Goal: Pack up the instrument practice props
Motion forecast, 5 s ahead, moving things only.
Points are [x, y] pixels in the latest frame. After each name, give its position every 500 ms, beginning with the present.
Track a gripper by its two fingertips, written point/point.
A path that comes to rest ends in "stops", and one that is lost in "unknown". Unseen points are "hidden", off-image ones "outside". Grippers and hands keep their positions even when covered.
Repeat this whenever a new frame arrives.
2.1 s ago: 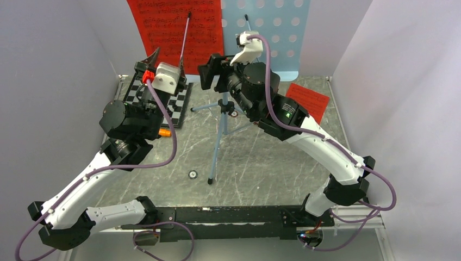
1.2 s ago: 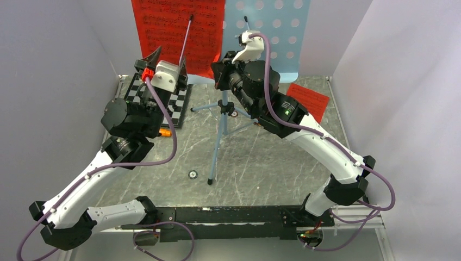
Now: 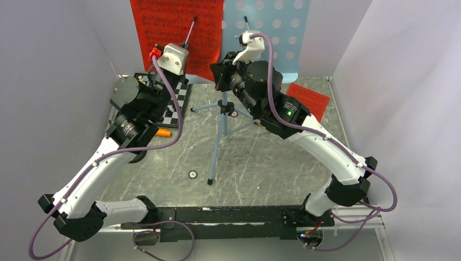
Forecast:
red sheet of music: [179, 35] [182, 35] [195, 35] [227, 39] [228, 74] [204, 187] [241, 167] [280, 140] [292, 99] [293, 87] [297, 101]
robot's left gripper: [186, 42]/[187, 42] [184, 48]/[184, 48] [181, 49]/[181, 49] [180, 49]/[180, 49] [166, 40]/[190, 50] [126, 63]/[161, 73] [122, 79]/[155, 86] [128, 85]/[159, 92] [144, 96]/[172, 104] [150, 100]/[176, 107] [155, 102]/[180, 110]
robot's right gripper: [212, 64]/[212, 64] [215, 65]/[215, 65] [237, 60]/[237, 60] [266, 70]/[266, 70] [267, 107]/[267, 107] [246, 159]/[246, 159] [282, 133]/[282, 133] [307, 120]/[307, 120] [308, 71]/[308, 71] [306, 115]/[306, 115] [306, 108]/[306, 108]

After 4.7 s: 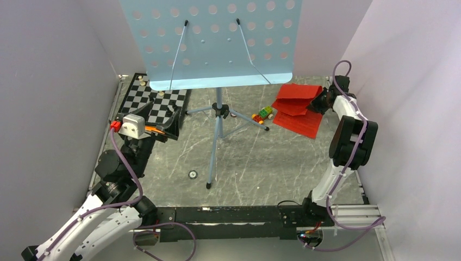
robot's left gripper: [153, 101]/[179, 109] [157, 103]/[182, 110] [160, 104]/[184, 112] [164, 107]/[187, 114] [175, 112]/[197, 121] [195, 106]/[215, 120] [209, 80]/[227, 92] [220, 78]/[231, 86] [221, 79]/[226, 82] stops
robot's right gripper: [307, 108]/[307, 108] [305, 117]/[305, 117] [305, 121]/[305, 121] [302, 109]/[313, 123] [280, 82]/[296, 91] [257, 118]/[273, 122] [252, 131]/[268, 133] [252, 130]/[267, 132] [248, 128]/[263, 129] [230, 116]/[241, 117] [223, 116]/[230, 116]

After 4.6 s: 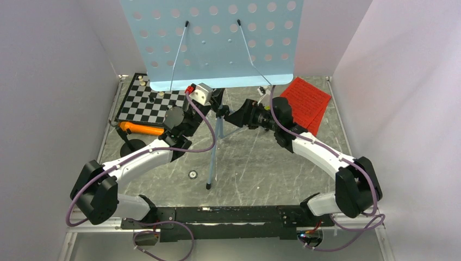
robot's right gripper: [226, 118]/[236, 119] [223, 114]/[228, 115] [222, 115]/[223, 114] [224, 115]/[225, 115] [228, 118]/[228, 118] [223, 128]/[241, 113] [238, 137]/[255, 132] [235, 116]/[239, 124] [230, 108]/[230, 117] [227, 112]/[227, 116] [224, 111]/[226, 113]

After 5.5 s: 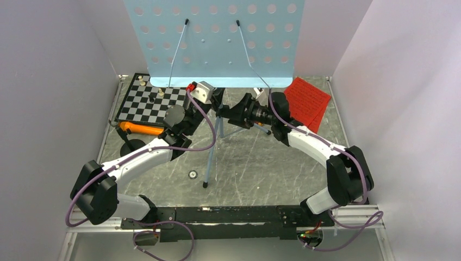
light blue music stand: [217, 57] [217, 57] [217, 57] [219, 58] [220, 58] [220, 59] [220, 59] [220, 59] [223, 60] [226, 61] [229, 62]
robot's left gripper: [222, 80]/[226, 83] [222, 80]/[226, 83] [222, 80]/[226, 83] [224, 81]/[229, 84] [225, 82]/[229, 85] [225, 82]/[229, 85] [225, 82]/[229, 85] [225, 82]/[229, 85] [225, 82]/[229, 85] [226, 83]/[231, 86] [231, 86]/[235, 89]
robot's right gripper: [222, 114]/[228, 120] [223, 111]/[223, 116] [223, 112]/[223, 115] [226, 115]/[229, 115] [232, 109]/[240, 110] [228, 108]/[234, 110] [228, 113]/[234, 115] [226, 120]/[230, 121] [225, 117]/[228, 117] [227, 119]/[228, 118] [232, 120]/[233, 120]

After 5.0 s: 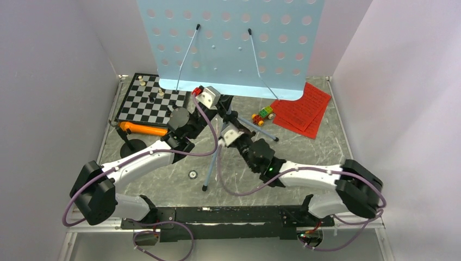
robot's left gripper: [231, 86]/[235, 89] [235, 89]/[239, 92] [233, 87]/[237, 90] [232, 86]/[236, 90] [227, 90]/[231, 93] [226, 91]/[235, 97] [222, 102]/[234, 111] [212, 120]/[224, 129] [208, 127]/[220, 135] stops
robot's right gripper: [232, 120]/[233, 120] [235, 123]/[236, 123] [233, 128]/[253, 114] [238, 135]/[256, 130] [243, 120]/[253, 124] [244, 113]/[255, 113] [245, 111]/[257, 110] [238, 101]/[249, 94] [228, 90]/[234, 81] [226, 99]/[229, 86] [222, 92]/[224, 79]

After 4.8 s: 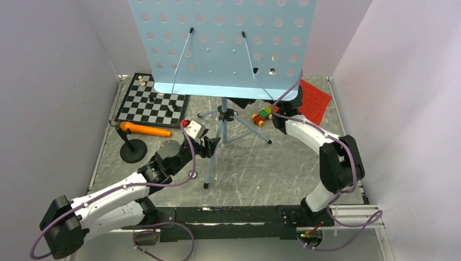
light blue music stand: [223, 63] [223, 62] [220, 61] [225, 64] [233, 67] [240, 70] [238, 70] [231, 66] stops
robot's left gripper: [208, 130]/[219, 137] [209, 131]/[220, 138] [211, 133]/[221, 140] [211, 133]/[221, 140] [208, 131]/[220, 138] [213, 128]/[228, 137] [222, 132]/[229, 137] [223, 133]/[226, 135] [223, 134]/[225, 136] [223, 135]/[225, 136] [219, 131]/[228, 138]
robot's right gripper: [224, 93]/[226, 81] [222, 90]/[224, 78] [217, 90]/[217, 86] [221, 92]/[221, 90] [227, 97]/[228, 95] [232, 103]/[234, 100] [230, 111]/[234, 104] [226, 115]/[234, 104] [225, 103]/[234, 91] [222, 97]/[230, 84] [226, 90]/[226, 88]

